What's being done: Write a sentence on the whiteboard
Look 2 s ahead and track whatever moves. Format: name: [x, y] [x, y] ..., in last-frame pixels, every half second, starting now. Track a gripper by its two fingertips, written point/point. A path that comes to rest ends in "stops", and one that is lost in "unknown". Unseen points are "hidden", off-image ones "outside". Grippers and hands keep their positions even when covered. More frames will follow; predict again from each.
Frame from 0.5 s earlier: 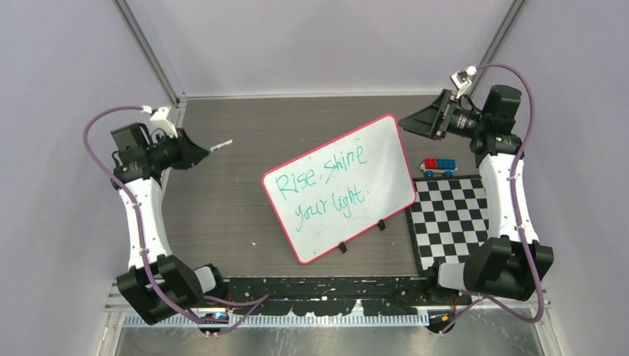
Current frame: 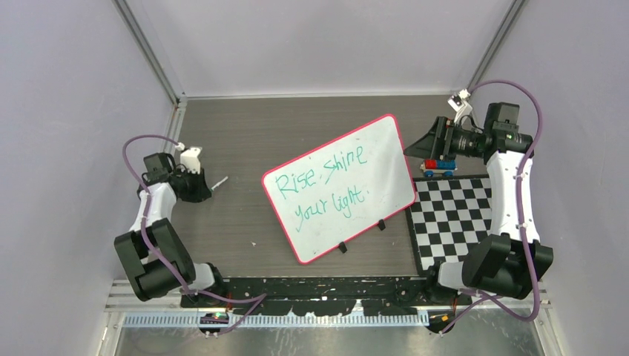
robot's left gripper: [207, 194]/[209, 194] [206, 203]/[210, 204] [206, 208]/[218, 212] [196, 173]/[221, 180] [196, 164]/[222, 165]
robot's right gripper: [405, 152]/[416, 153] [406, 163]/[419, 163] [408, 168]/[423, 165] [411, 173]/[429, 168] [439, 163]/[459, 166]

